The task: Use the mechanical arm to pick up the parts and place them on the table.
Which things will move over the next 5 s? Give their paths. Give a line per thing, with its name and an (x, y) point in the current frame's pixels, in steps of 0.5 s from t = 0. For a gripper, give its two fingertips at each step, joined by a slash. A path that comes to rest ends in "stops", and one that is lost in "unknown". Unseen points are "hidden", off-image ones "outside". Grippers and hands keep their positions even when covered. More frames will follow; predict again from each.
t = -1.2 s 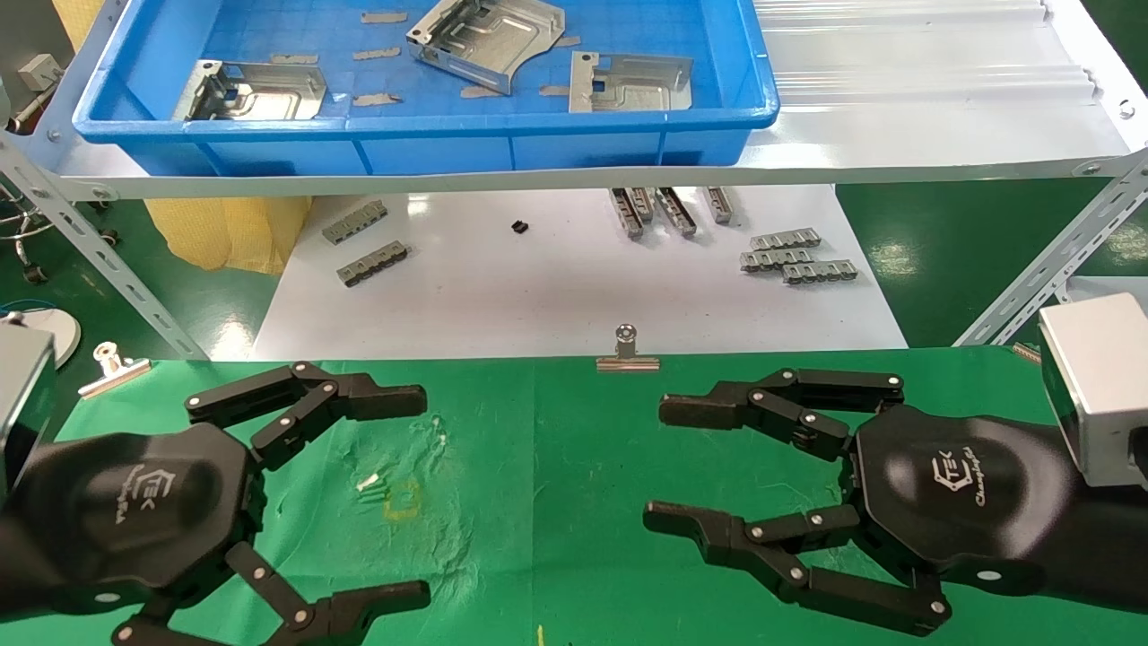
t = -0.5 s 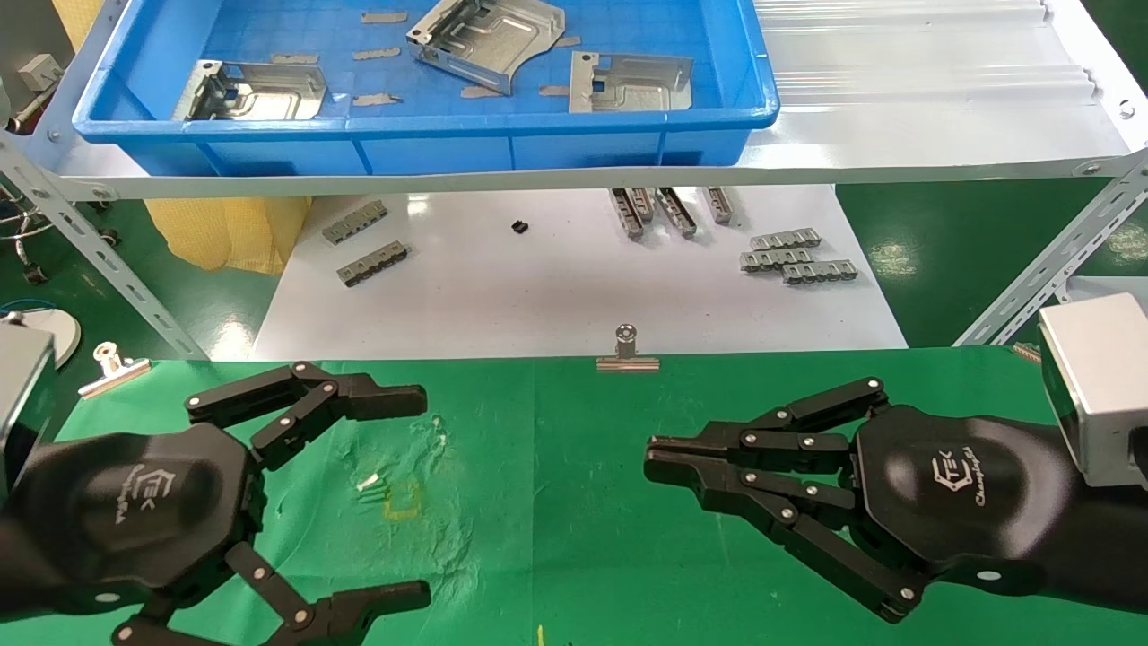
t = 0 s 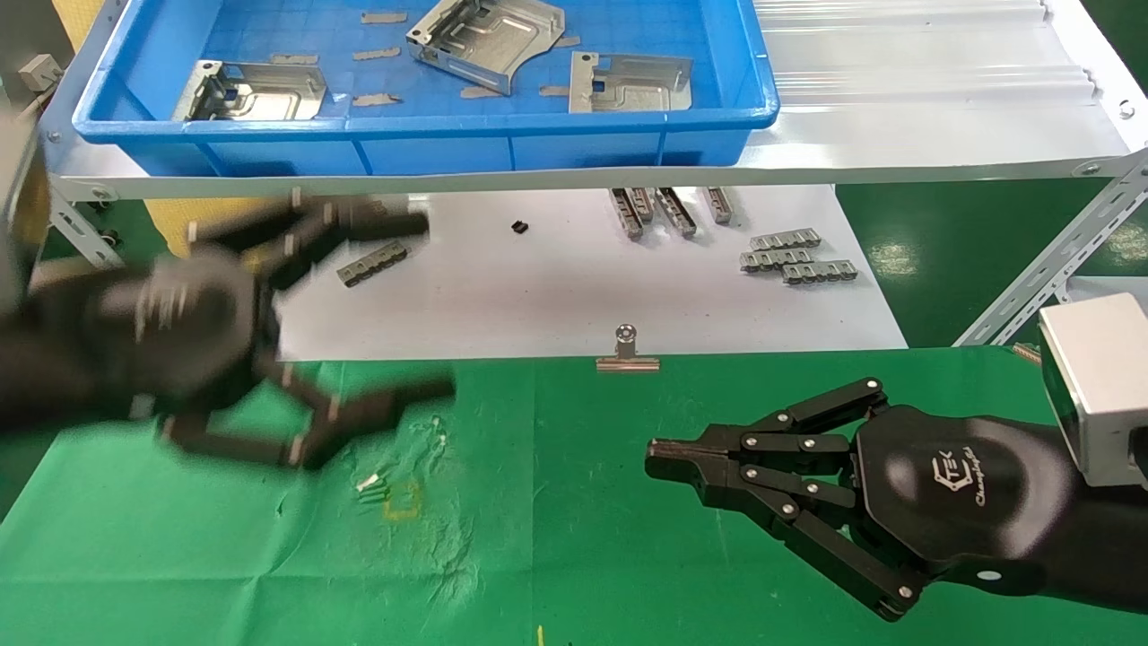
stamped silver metal bracket: (486, 38) (486, 38) (487, 38) (488, 38) (489, 38) (491, 8) (487, 3) (457, 180) (427, 340) (397, 484) (393, 511)
left gripper: (427, 222)/(454, 386) (474, 89)/(474, 164) (498, 9)/(484, 30) (488, 10)/(477, 30) (477, 11)/(471, 29) (470, 2)/(464, 6) (458, 0)/(454, 0) (468, 123)/(463, 135) (443, 272)/(438, 290) (407, 419)/(403, 442) (393, 418)/(398, 464)
right gripper: (648, 449)/(646, 465) (648, 449)/(646, 465) (652, 440)/(647, 477) (662, 418)/(651, 507) (672, 396)/(654, 538) (684, 383)/(665, 558) stops

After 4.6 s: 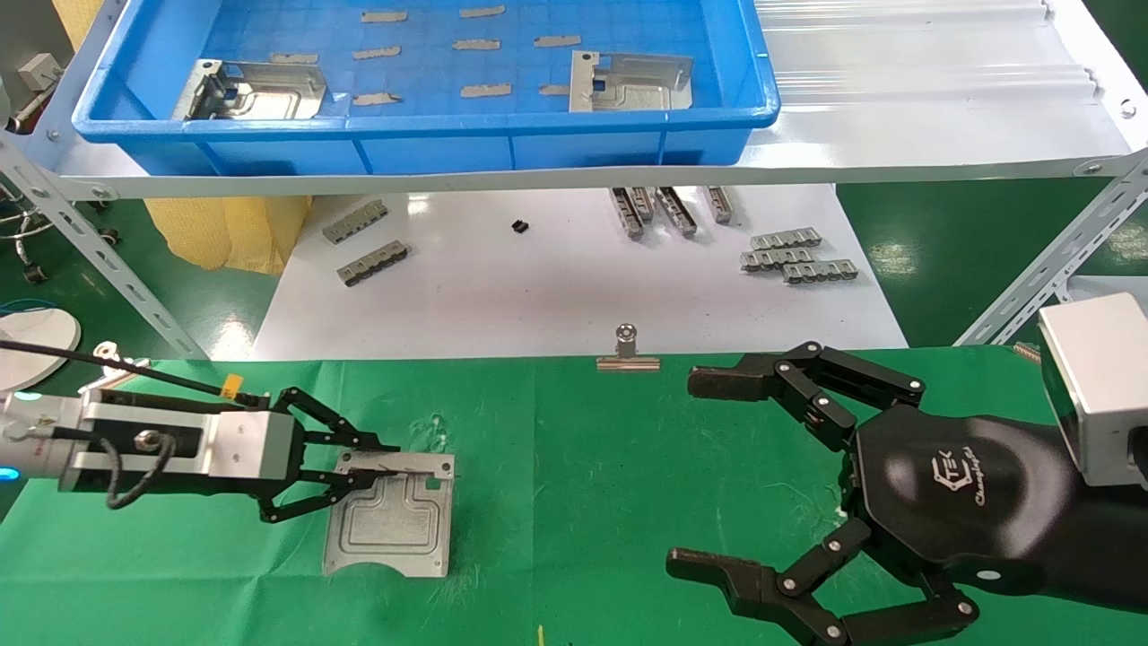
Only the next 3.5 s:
left gripper: (400, 449)/(396, 472) (392, 410)/(399, 461) (384, 372)/(401, 451) (385, 346)/(408, 442) (393, 332)/(417, 440) (400, 335)/(424, 462) (416, 368)/(429, 531) (429, 411)/(430, 616)

